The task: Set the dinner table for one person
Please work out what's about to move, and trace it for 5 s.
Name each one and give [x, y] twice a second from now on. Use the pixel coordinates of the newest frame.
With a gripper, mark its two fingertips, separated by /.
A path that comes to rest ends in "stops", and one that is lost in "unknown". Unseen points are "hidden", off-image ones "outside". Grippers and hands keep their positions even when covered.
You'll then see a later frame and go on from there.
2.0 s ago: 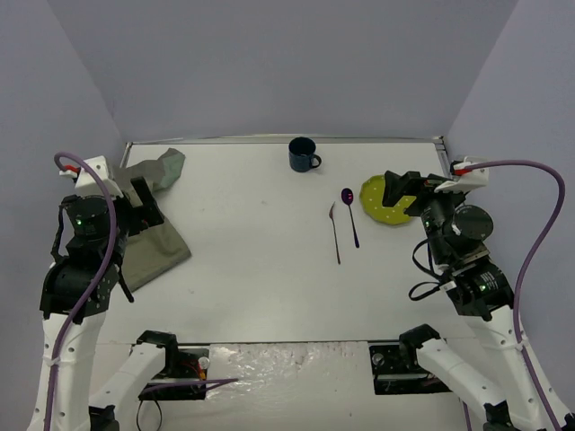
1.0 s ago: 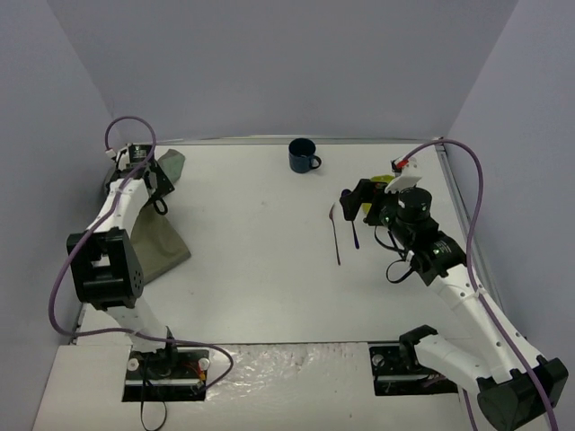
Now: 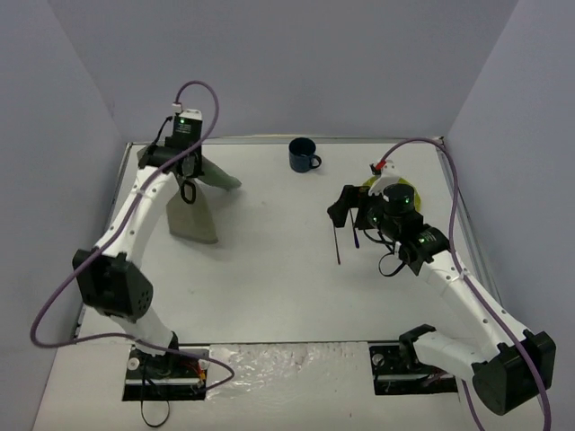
patchwork cloth placemat: [189, 191] [239, 235] [279, 269] [279, 269] [279, 269] [279, 269] [279, 269] [281, 269] [282, 269] [291, 268] [270, 236]
robot's left gripper: [183, 170]/[185, 170] [217, 240]/[242, 252] [189, 226]/[224, 225] [180, 254]/[208, 241] [187, 251]/[212, 237] [187, 251]/[212, 237] [187, 253]/[212, 239] [188, 254]/[213, 241] [208, 249]/[228, 239] [229, 253]/[230, 252] [199, 197]/[201, 197]
robot's right gripper: [328, 209]/[359, 207] [317, 219]/[347, 215] [311, 228]/[336, 224] [314, 224]/[334, 221] [318, 230]/[338, 227] [318, 228]/[338, 224] [315, 232]/[335, 227] [326, 228]/[329, 227] [328, 229]/[330, 229] [325, 215]/[327, 215] [327, 200]/[329, 200]

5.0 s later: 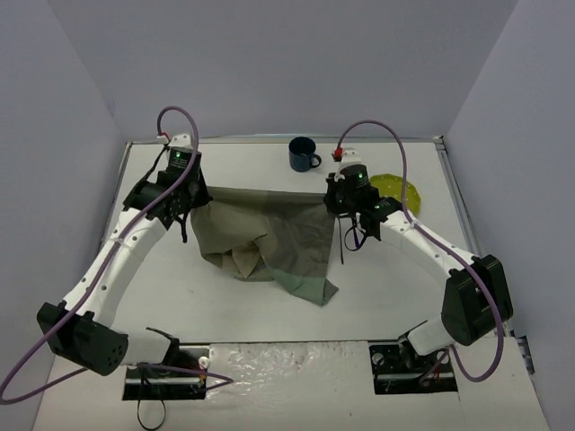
patchwork cloth placemat: [270, 236] [260, 218] [220, 163] [213, 229] [217, 244] [218, 241] [223, 233] [222, 232] stops
robot's left gripper: [198, 196]/[201, 195] [185, 172]/[188, 172] [149, 113]/[152, 113] [145, 258]/[164, 245] [150, 273]/[177, 251] [164, 233]/[187, 216] [183, 214]/[203, 202] [180, 202]/[205, 192] [181, 251]/[210, 249] [182, 258]/[205, 258] [173, 254]/[191, 252]
robot's right gripper: [327, 200]/[328, 199] [319, 176]/[321, 175] [301, 111]/[303, 110] [301, 230]/[311, 224] [288, 235]/[306, 228] [262, 212]/[275, 207] [278, 207]/[288, 205] [285, 202]/[299, 199] [292, 203]/[322, 195] [306, 217]/[337, 209] [307, 222]/[337, 214]

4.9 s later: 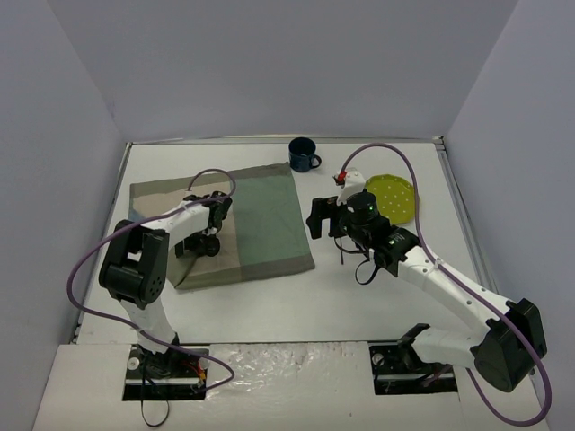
patchwork cloth placemat: [220, 229] [220, 229] [216, 230] [215, 231] [215, 231] [214, 229] [213, 227] [208, 220] [202, 209] stops
robot's left gripper: [176, 254]/[196, 253] [179, 250]/[187, 250] [144, 271]/[148, 269] [124, 300]/[140, 278] [141, 262]/[165, 239] [142, 244]/[167, 227] [144, 236]/[169, 219] [142, 226]/[167, 210] [136, 199]/[156, 190] [135, 193]/[161, 181] [150, 192]/[181, 180]
robot's right gripper: [307, 221]/[337, 213] [307, 223]/[337, 215] [305, 224]/[335, 215] [301, 229]/[329, 219] [284, 232]/[310, 224] [271, 221]/[282, 216] [278, 225]/[293, 220] [276, 221]/[291, 216] [262, 209]/[274, 205] [258, 201]/[277, 194] [281, 180]/[313, 172]

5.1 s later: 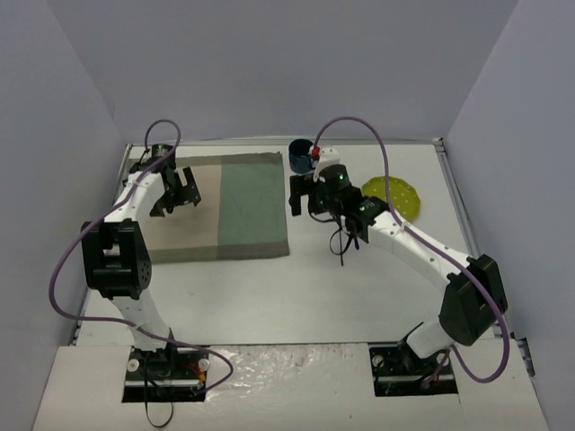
robot's left gripper: [164, 213]/[194, 203] [184, 206]/[213, 199] [195, 199]/[223, 195] [197, 191]/[224, 189] [170, 195]/[199, 188] [136, 223]/[161, 207] [136, 215]/[161, 199] [138, 216]/[162, 198] [216, 190]/[245, 183] [256, 208]/[284, 205] [264, 203]/[291, 200]
robot's right gripper: [290, 200]/[321, 192] [303, 219]/[334, 212] [310, 217]/[342, 212] [310, 219]/[341, 213] [307, 220]/[338, 214] [305, 219]/[336, 213] [306, 221]/[336, 215] [306, 221]/[336, 215] [310, 222]/[340, 217] [319, 221]/[351, 217] [321, 222]/[353, 218]

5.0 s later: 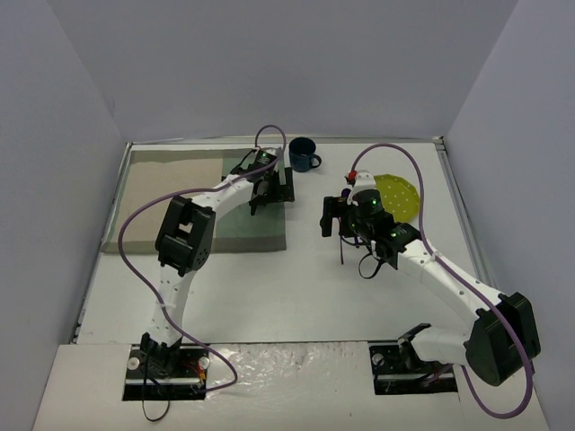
green polka-dot plate: [390, 198] [390, 198] [390, 198] [390, 198] [390, 198] [390, 198] [389, 199] [387, 196] [387, 203] [380, 205] [369, 193]
robot's left gripper: [264, 203]/[291, 200] [268, 199]/[294, 196] [269, 197]/[295, 194] [230, 166]/[264, 164] [166, 227]/[201, 221] [157, 231]/[191, 222] [156, 230]/[190, 220] [160, 232]/[193, 222] [176, 230]/[209, 221] [192, 227]/[224, 220] [213, 215]/[244, 209]
robot's right gripper: [321, 222]/[353, 218] [322, 221]/[353, 218] [325, 219]/[357, 217] [363, 198]/[394, 210] [401, 213]/[421, 237] [401, 211]/[418, 231] [406, 213]/[413, 221] [407, 213]/[409, 215] [411, 216]/[412, 218] [406, 213]/[408, 215] [398, 203]/[400, 205]

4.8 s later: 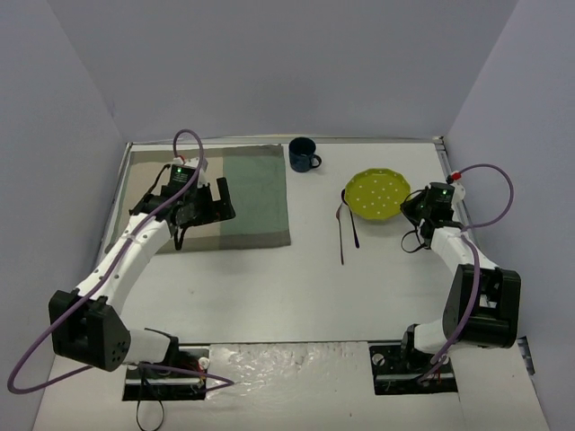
green polka-dot plate: [377, 194] [354, 192] [330, 197] [319, 198] [318, 198] [313, 202] [303, 201] [293, 202] [270, 202] [226, 184] [212, 190]
robot's left gripper: [202, 220]/[234, 213] [240, 206]/[269, 200] [268, 204]/[297, 198] [279, 212]/[302, 206] [287, 209]/[298, 205] [286, 211]/[288, 210] [275, 210]/[277, 209] [264, 212]/[266, 211] [245, 216]/[247, 215] [198, 201]/[199, 199] [188, 211]/[189, 209]
robot's right gripper: [403, 205]/[405, 207] [381, 200]/[383, 202] [353, 201]/[354, 203] [347, 201]/[349, 202] [345, 200]/[347, 202] [344, 205]/[346, 207] [336, 204]/[340, 206] [331, 197]/[340, 202] [327, 190]/[343, 197] [328, 192]/[345, 197] [328, 195]/[345, 200]

